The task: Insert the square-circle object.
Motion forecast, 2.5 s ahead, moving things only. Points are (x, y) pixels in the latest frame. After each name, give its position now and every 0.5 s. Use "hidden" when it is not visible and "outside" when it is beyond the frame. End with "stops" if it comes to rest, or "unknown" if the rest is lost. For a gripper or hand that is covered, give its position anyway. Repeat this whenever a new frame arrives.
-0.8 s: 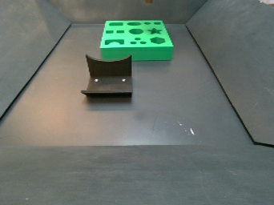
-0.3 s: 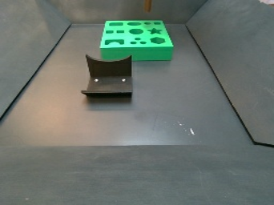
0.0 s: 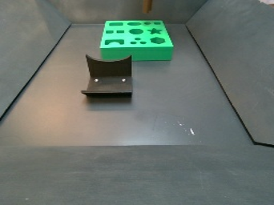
brown square-circle peg: (147, 6) (149, 6) (151, 8) (153, 10) (153, 10) (158, 11)

